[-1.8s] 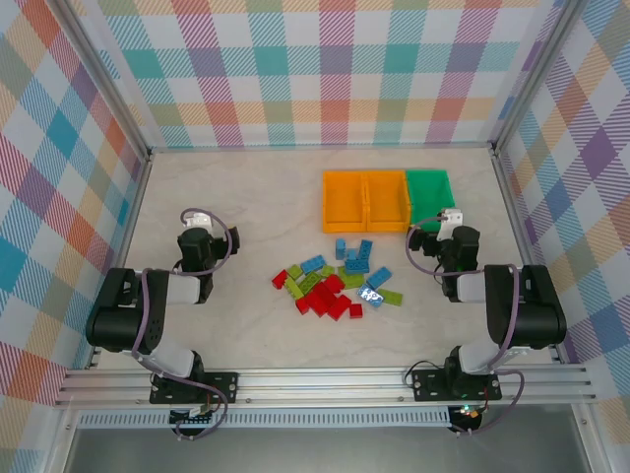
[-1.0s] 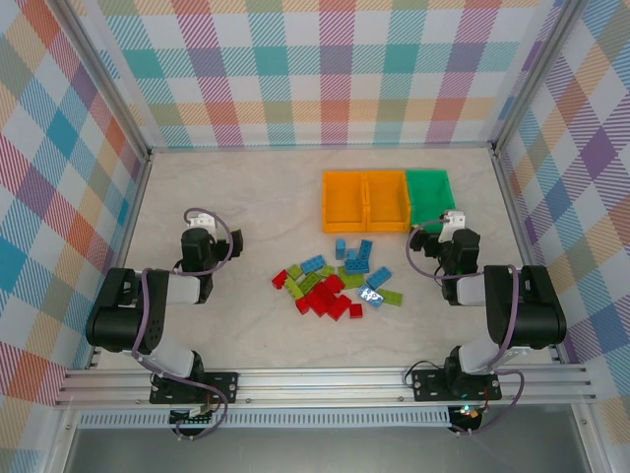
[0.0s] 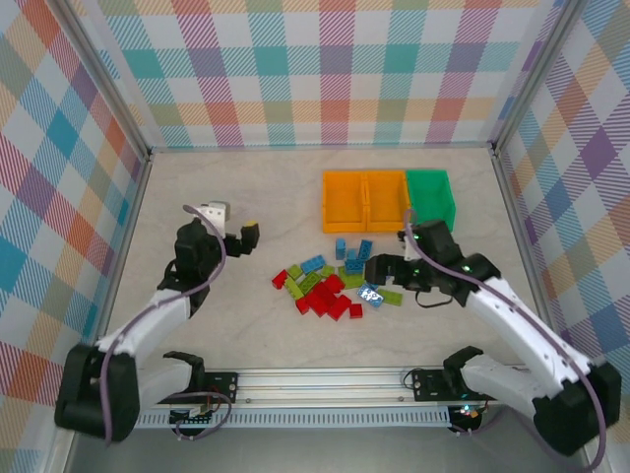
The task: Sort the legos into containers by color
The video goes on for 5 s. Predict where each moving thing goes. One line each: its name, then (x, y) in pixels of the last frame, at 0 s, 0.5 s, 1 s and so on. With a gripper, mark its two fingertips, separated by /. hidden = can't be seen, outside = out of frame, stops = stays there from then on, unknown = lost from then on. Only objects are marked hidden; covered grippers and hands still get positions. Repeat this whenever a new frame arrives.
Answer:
blue lego brick: (341, 248) (341, 248) (341, 248) hidden hidden (425, 200) (426, 206) hidden hidden hidden hidden
robot's left gripper: (218, 217)/(252, 222) (260, 251)/(289, 273) (268, 257)/(295, 277) (273, 256)/(301, 275) (269, 254)/(298, 272) (277, 255)/(303, 279) (267, 252)/(297, 269) (245, 264)/(277, 256) (259, 277)/(285, 276) (265, 273)/(287, 272) (276, 273)/(293, 272)
robot's right gripper: (368, 272)/(399, 277) (338, 252)/(367, 251) (329, 243)/(346, 242) (346, 232)/(352, 232) (440, 176)/(446, 179) (429, 190)/(437, 194) (420, 184)/(439, 193) (357, 218)/(385, 215) (338, 249)/(363, 237) stops

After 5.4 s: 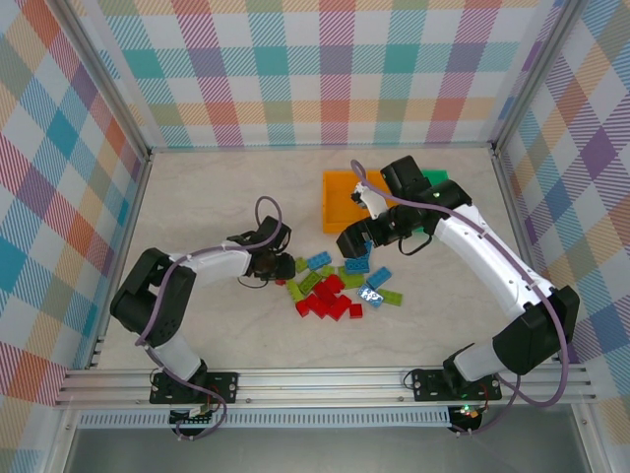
small red lego brick: (282, 277) (279, 273) hidden hidden hidden (341, 209) stops
green lego brick: (294, 290) (294, 290) (294, 290) (294, 290) hidden hidden hidden (294, 290) hidden (382, 202) (382, 202)
robot's left gripper: (278, 271)/(289, 271) (280, 264)/(284, 264) (343, 190)/(348, 191) (349, 181)/(363, 182) (290, 188)/(309, 193) (213, 251)/(241, 266) (217, 277)/(250, 288) (218, 282)/(252, 293) (242, 274)/(268, 289) (260, 266)/(285, 273) (253, 264)/(281, 269)
robot's right gripper: (341, 249)/(366, 236) (341, 241)/(369, 230) (368, 237)/(401, 230) (376, 243)/(409, 237) (361, 250)/(393, 247) (293, 287)/(313, 278) (283, 289)/(296, 281) (286, 284)/(291, 281) (324, 218)/(329, 217) (391, 187)/(395, 188) (380, 183)/(390, 187)

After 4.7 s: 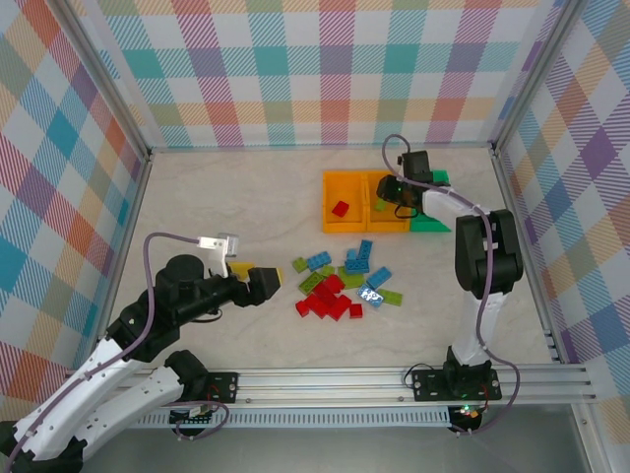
blue lego brick: (357, 266) (357, 266) (357, 266) hidden hidden hidden (427, 187) (427, 194) stops
robot's left gripper: (256, 266)/(282, 270) (254, 262)/(284, 272) (279, 244)/(302, 276) (270, 250)/(292, 287) (260, 256)/(281, 292) (248, 257)/(272, 293) (247, 254)/(273, 288) (247, 254)/(273, 289) (257, 259)/(278, 295) stops
robot's right gripper: (382, 189)/(390, 192) (383, 189)/(395, 193) (348, 260)/(380, 260) (340, 266)/(369, 263) (345, 263)/(364, 262) (390, 202)/(410, 206) (419, 178)/(441, 189) (418, 181)/(445, 194) (360, 268)/(389, 271) (334, 269)/(365, 268) (339, 269)/(361, 267)

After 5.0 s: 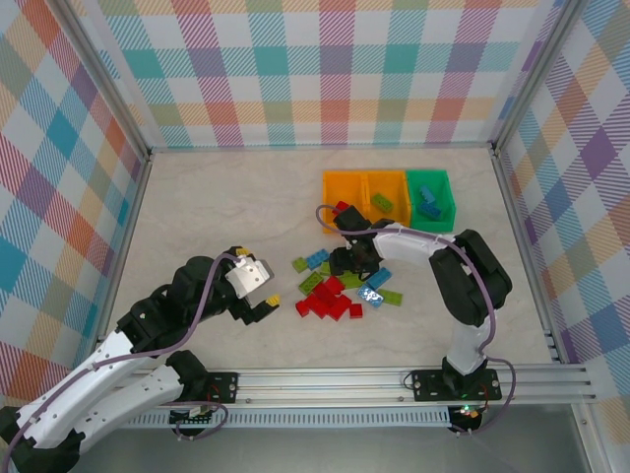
robot's left gripper: (254, 258)/(276, 294) (254, 258)/(276, 294) (254, 258)/(276, 294) (252, 257)/(275, 293) (249, 256)/(273, 291) (252, 235)/(287, 254) (292, 249)/(322, 249) (321, 249)/(343, 251) (341, 252)/(360, 256) (344, 258)/(351, 259) (372, 225)/(378, 227)
robot's right gripper: (339, 269)/(361, 267) (341, 268)/(359, 266) (368, 227)/(386, 228) (376, 185)/(396, 187) (374, 182)/(406, 186) (357, 242)/(387, 239) (349, 275)/(378, 271) (361, 283)/(391, 282) (359, 284)/(390, 284) (361, 283)/(393, 284) (391, 268)/(425, 271)

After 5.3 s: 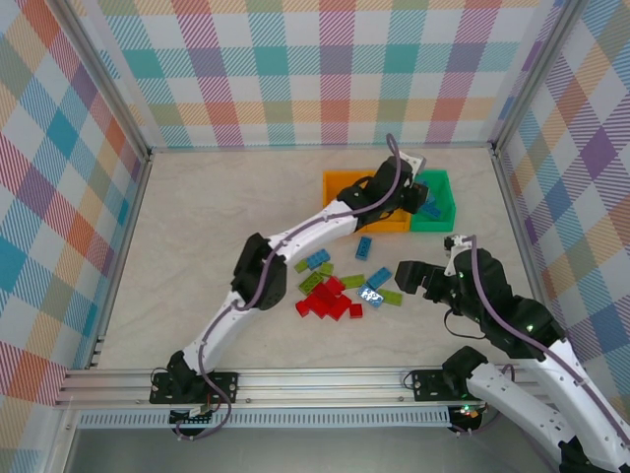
small red lego brick: (335, 286) (335, 286) (335, 286) (335, 286) (335, 286) (335, 286) hidden hidden (338, 193) stops
robot's left gripper: (417, 189)/(423, 191) (418, 195)/(430, 200) (393, 198)/(405, 204) (291, 224)/(314, 249) (257, 279)/(273, 317) (267, 267)/(284, 303) (269, 261)/(287, 297) (251, 245)/(278, 277) (242, 240)/(272, 263) (245, 240)/(274, 263) (242, 243)/(271, 270)
robot's right gripper: (400, 267)/(433, 273) (401, 272)/(435, 280) (398, 276)/(432, 283) (345, 289)/(377, 284) (328, 287)/(347, 279) (325, 285)/(338, 279) (327, 268)/(339, 263) (345, 188)/(356, 186) (329, 183)/(351, 179) (351, 209)/(380, 213) (347, 244)/(373, 249)

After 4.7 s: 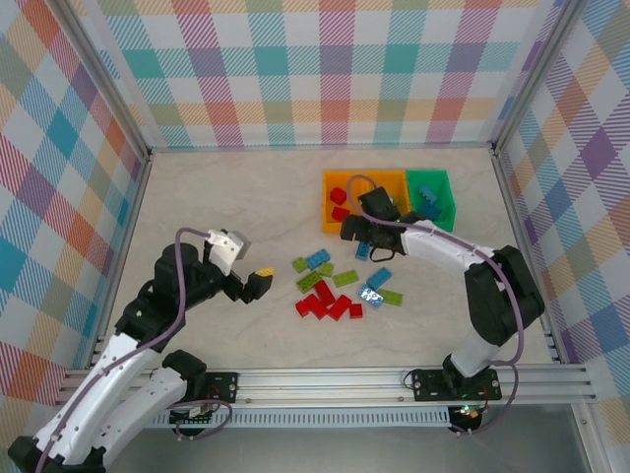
blue lego brick: (318, 258) (318, 258) (318, 258) (318, 258) (318, 258) (318, 258) (318, 258) (318, 258) (316, 261) (312, 265) (308, 269)
blue lego brick: (363, 247) hidden hidden hidden hidden hidden hidden hidden hidden hidden (420, 197)
robot's left gripper: (242, 242)/(271, 267) (246, 245)/(273, 273) (262, 258)/(283, 293) (263, 259)/(282, 296) (258, 257)/(279, 294) (259, 257)/(281, 291) (256, 240)/(288, 254) (280, 265)/(307, 261) (292, 258)/(312, 260) (285, 262)/(306, 267) (272, 264)/(291, 267)
robot's right gripper: (349, 229)/(379, 235) (351, 246)/(370, 250) (366, 250)/(375, 251) (407, 201)/(416, 203) (422, 185)/(431, 188) (415, 182)/(432, 188) (369, 203)/(387, 204) (352, 240)/(372, 239) (365, 251)/(387, 249) (368, 257)/(391, 256) (367, 258)/(390, 256)

